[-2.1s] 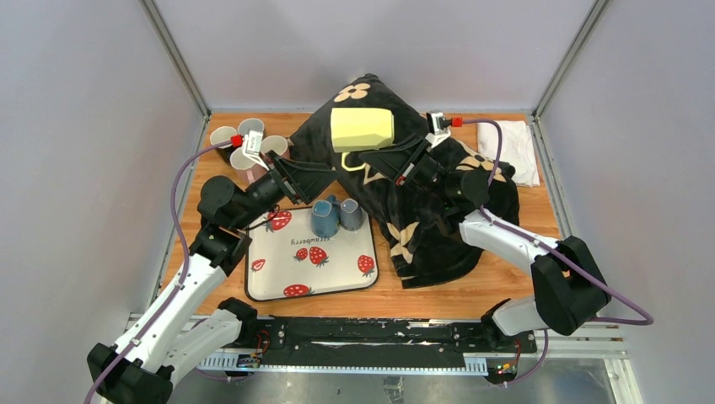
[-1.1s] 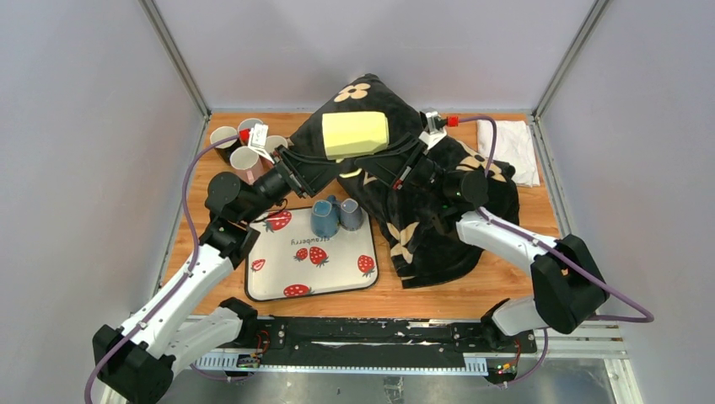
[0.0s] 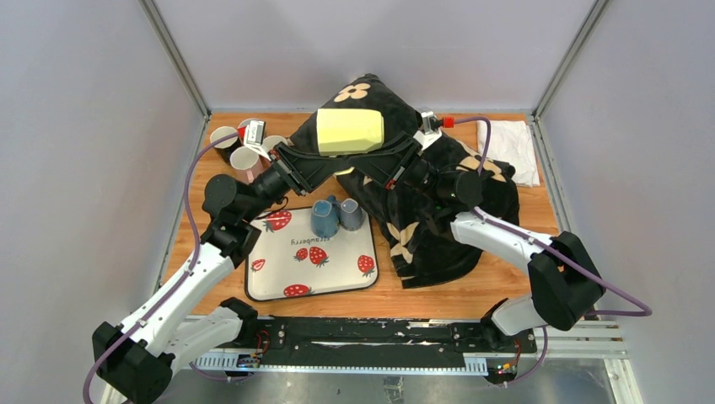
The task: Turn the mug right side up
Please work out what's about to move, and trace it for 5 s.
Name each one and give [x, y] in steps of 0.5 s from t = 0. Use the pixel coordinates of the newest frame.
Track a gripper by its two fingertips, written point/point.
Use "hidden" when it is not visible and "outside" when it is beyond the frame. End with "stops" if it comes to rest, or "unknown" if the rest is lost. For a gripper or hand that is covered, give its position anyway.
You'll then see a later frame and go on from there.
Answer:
yellow mug: [350, 133] [350, 133] [354, 135] [357, 139] [347, 144] [318, 152] [280, 157] [226, 160] [202, 161] [204, 162] [210, 163]
robot's left gripper: [343, 158]/[343, 159] [342, 158]/[343, 159] [343, 160]/[344, 160] [344, 160]/[345, 161] [344, 164]/[346, 165] [317, 162]/[321, 162] [267, 177]/[272, 176] [224, 183]/[229, 181] [210, 186]/[215, 183] [206, 183]/[211, 180] [213, 184]/[218, 182]
robot's right gripper: [348, 159]/[347, 157] [347, 159]/[346, 157] [347, 169]/[345, 161] [354, 180]/[354, 171] [356, 191]/[357, 183] [361, 194]/[363, 185] [362, 195]/[366, 186] [365, 197]/[369, 188] [373, 202]/[380, 193] [383, 211]/[393, 202] [388, 215]/[398, 205]

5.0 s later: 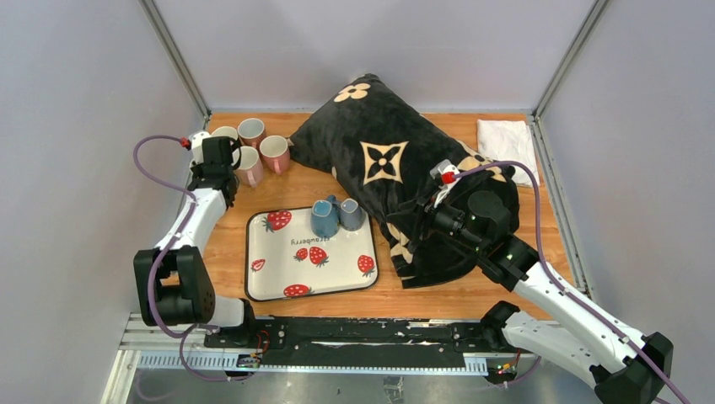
robot's left gripper: [213, 184]/[218, 182] [214, 185]/[218, 183] [216, 185]/[220, 183] [217, 183]/[221, 181] [218, 183]/[222, 181] [219, 182]/[224, 180] [217, 179]/[225, 175] [205, 171]/[216, 164] [202, 166]/[217, 158] [226, 170]/[241, 163] [241, 189]/[256, 185]
robot's right gripper: [388, 215]/[398, 205] [389, 217]/[399, 207] [390, 219]/[400, 209] [390, 220]/[400, 210] [393, 220]/[403, 210] [393, 222]/[403, 212] [393, 222]/[403, 212] [393, 222]/[403, 212] [392, 219]/[404, 211] [375, 207]/[387, 202] [334, 183]/[348, 180]

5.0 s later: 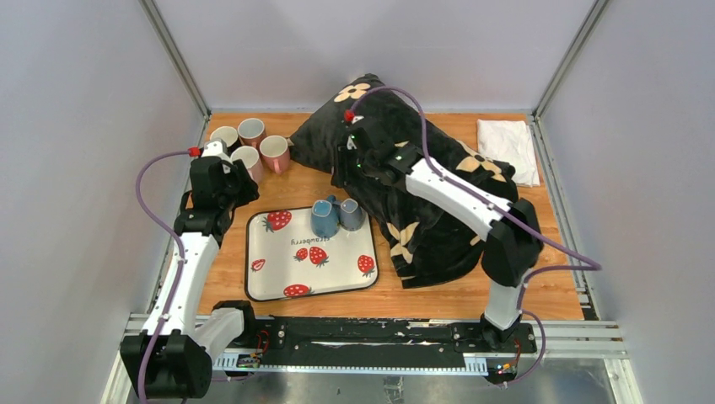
blue mug with red flower: [325, 218] [325, 219] [324, 223] [322, 230] [320, 240] [314, 253] [314, 254] [314, 254] [315, 254] [316, 251] [316, 245]
robot's left gripper: [241, 189]/[256, 185] [241, 190]/[256, 185] [242, 190]/[257, 185] [242, 190]/[257, 185] [241, 190]/[256, 185] [239, 191]/[254, 185] [238, 191]/[253, 185] [238, 191]/[253, 185] [238, 191]/[253, 185] [238, 191]/[253, 185] [261, 193]/[275, 189]
robot's right gripper: [332, 183]/[346, 180] [327, 197]/[341, 195] [319, 204]/[330, 202] [313, 212]/[323, 210] [304, 226]/[314, 223] [292, 241]/[301, 238] [299, 225]/[308, 220] [289, 271]/[295, 262] [295, 271]/[301, 262] [306, 268]/[312, 260] [315, 256]/[321, 249]

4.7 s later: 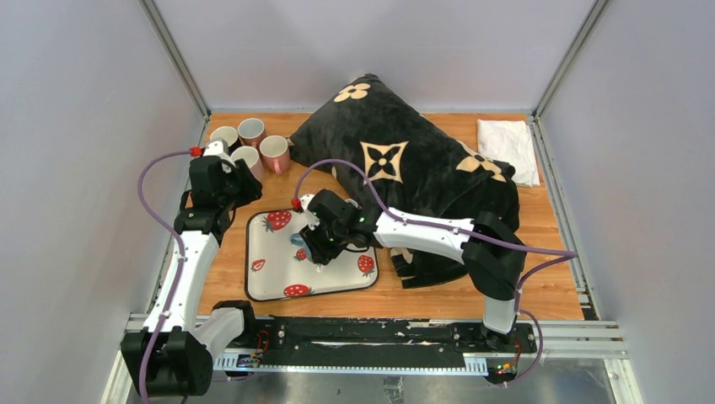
blue mug with red flower: [316, 246] [315, 244] [316, 243] [316, 241] [311, 233] [310, 231] [310, 230] [311, 230] [311, 229] [309, 225] [307, 214]
robot's left gripper: [245, 189]/[261, 184] [276, 199]/[289, 196] [284, 221]/[297, 218] [284, 229]/[297, 228] [284, 235]/[296, 233] [284, 234]/[296, 232] [293, 234]/[306, 233] [294, 237]/[308, 239] [297, 235]/[310, 237] [302, 234]/[307, 235] [300, 223]/[305, 223]
robot's right gripper: [314, 261]/[320, 254] [317, 256]/[324, 250] [320, 250]/[326, 244] [323, 243]/[330, 238] [320, 233]/[327, 229] [321, 229]/[328, 225] [331, 231]/[339, 227] [333, 233]/[340, 229] stops

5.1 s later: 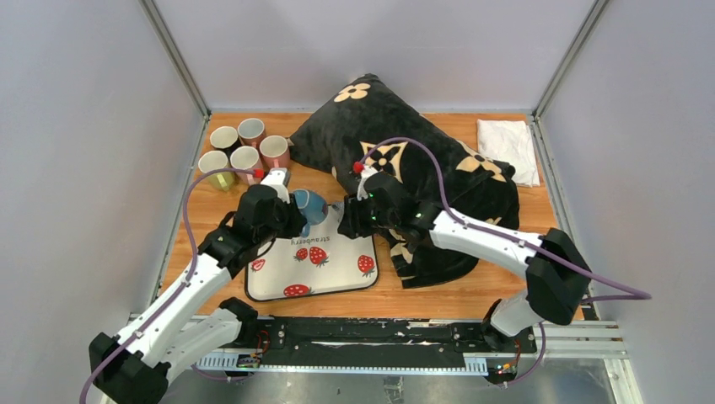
blue mug with red flower: [307, 209] [318, 165] [327, 128] [328, 120] [328, 120] [326, 121] [323, 121] [320, 124] [320, 128] [324, 133] [322, 140]
robot's left gripper: [301, 219]/[305, 219] [311, 183]/[315, 183] [322, 147]/[325, 148] [322, 144]/[323, 146] [324, 146]/[325, 148] [323, 147]/[324, 149] [321, 149]/[322, 151] [319, 150]/[323, 158] [320, 153]/[329, 164] [306, 164]/[325, 170] [254, 185]/[286, 179]
robot's right gripper: [339, 228]/[348, 225] [359, 187]/[367, 186] [356, 167]/[360, 161] [350, 152]/[349, 145] [348, 146]/[346, 141] [340, 145]/[339, 143] [338, 146]/[337, 144] [336, 147]/[336, 145] [337, 150]/[337, 148] [344, 150]/[345, 149] [337, 156]/[340, 155]

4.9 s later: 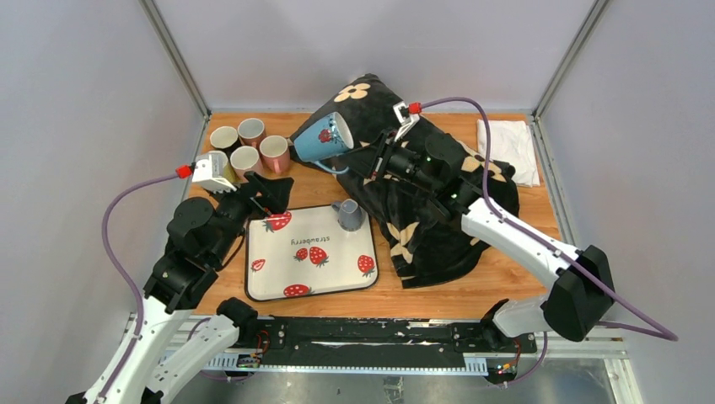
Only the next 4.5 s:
blue mug with red flower: [323, 140] [315, 146] [310, 154] [304, 165] [305, 171] stops
robot's left gripper: [261, 182]/[291, 177] [235, 198]/[271, 190] [230, 202]/[267, 194] [228, 205]/[265, 198] [227, 205]/[264, 199] [227, 206]/[264, 199] [227, 206]/[264, 199] [228, 206]/[265, 200] [229, 206]/[266, 200] [236, 207]/[272, 203]
robot's right gripper: [339, 156]/[342, 155] [326, 159]/[329, 158] [318, 160]/[320, 159] [312, 166]/[315, 165] [311, 171]/[314, 170] [306, 177]/[309, 175] [307, 177]/[310, 174] [310, 178]/[314, 176] [308, 185]/[317, 178] [328, 188]/[339, 182]

